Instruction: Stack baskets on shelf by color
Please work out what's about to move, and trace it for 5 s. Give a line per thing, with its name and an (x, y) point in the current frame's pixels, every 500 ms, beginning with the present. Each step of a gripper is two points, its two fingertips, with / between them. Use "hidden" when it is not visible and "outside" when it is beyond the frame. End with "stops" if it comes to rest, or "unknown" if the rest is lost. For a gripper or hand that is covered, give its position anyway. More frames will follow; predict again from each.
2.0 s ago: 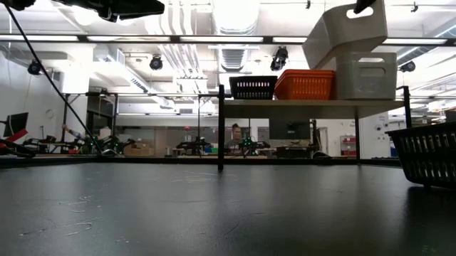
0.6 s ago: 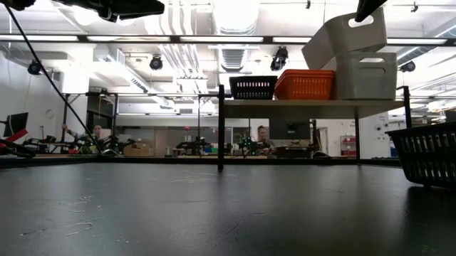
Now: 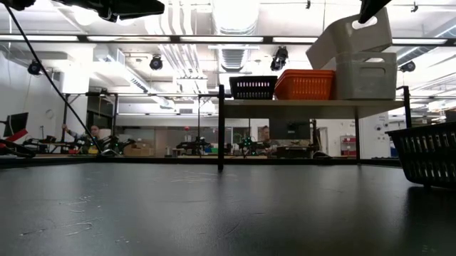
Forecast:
gray plastic bin: (351, 44) (356, 46) (359, 49) (354, 51) (356, 59) (358, 67) stops
left gripper: (164, 6)/(163, 11) (164, 6)/(163, 11) (164, 6)/(163, 11) (164, 6)/(163, 11) (164, 6)/(163, 12) (165, 7)/(163, 13) (166, 6)/(165, 13) (166, 5)/(165, 12) (175, 22)/(172, 31) (194, 29)/(192, 40) (207, 31)/(205, 43)
right gripper: (361, 23)/(358, 20) (362, 23)/(358, 21) (362, 24)/(358, 22) (360, 29)/(358, 27) (363, 32)/(358, 31) (367, 27)/(355, 24) (375, 47)/(366, 41) (374, 67)/(370, 65) (361, 54)/(357, 51) (358, 49)/(355, 46) (358, 51)/(354, 48)

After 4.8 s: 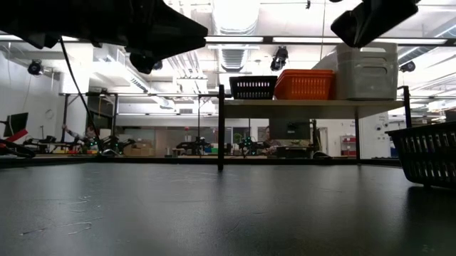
black slotted basket: (432, 154) (432, 154) (432, 154) (432, 154) (432, 154) (432, 154) (432, 154) (432, 154) (420, 153) (393, 84) (258, 6)
left gripper: (207, 31)/(205, 43) (207, 31)/(205, 43) (207, 31)/(205, 43) (207, 31)/(205, 43) (207, 31)/(205, 43) (207, 31)/(205, 43) (208, 31)/(206, 42) (207, 31)/(205, 43) (207, 31)/(205, 43) (199, 0)/(197, 3) (152, 0)/(150, 0)
right gripper: (359, 48)/(355, 45) (356, 56)/(352, 52) (353, 63)/(348, 59) (354, 61)/(350, 57) (394, 45)/(389, 40) (446, 58)/(441, 53) (455, 43)/(455, 43) outside (455, 121)/(455, 121) (453, 47)/(445, 44) outside

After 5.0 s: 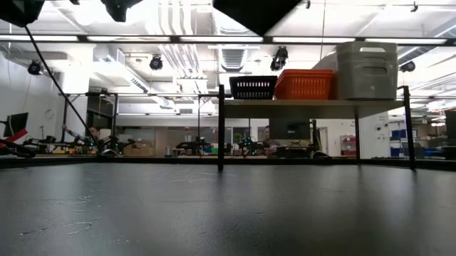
black slotted basket: (258, 6) (240, 9) (251, 45) (254, 64) (253, 71) (253, 75) (252, 78) (252, 79) (253, 85) stops
left gripper: (152, 0)/(150, 0) (147, 0)/(145, 0) (147, 0)/(145, 0) (147, 0)/(145, 0) (147, 0)/(145, 0) (147, 0)/(145, 0) (147, 0)/(145, 0) (147, 0)/(145, 0) (147, 0)/(145, 0) (144, 0)/(143, 1) (128, 1)/(132, 4)
right gripper: outside outside (253, 36)/(253, 33) (257, 59)/(256, 55) (253, 60)/(252, 57) (246, 51)/(244, 49) (239, 50)/(236, 49) (237, 76)/(234, 74) (243, 76)/(240, 75) (249, 68)/(245, 67) (256, 33)/(253, 30)

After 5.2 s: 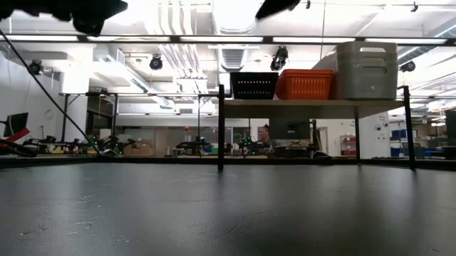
left gripper: (121, 1)/(128, 6) (101, 10)/(112, 19) (91, 10)/(102, 20) (92, 13)/(101, 22) (94, 18)/(103, 27) (96, 25)/(105, 33) (97, 30)/(106, 38) (98, 34)/(107, 41) stops
right gripper: (259, 19)/(256, 16) (308, 28)/(306, 23) (347, 41)/(345, 37) (366, 22)/(368, 16) (366, 28)/(370, 22) (359, 62)/(361, 56) (354, 67)/(356, 62) (351, 70)/(353, 65) stops

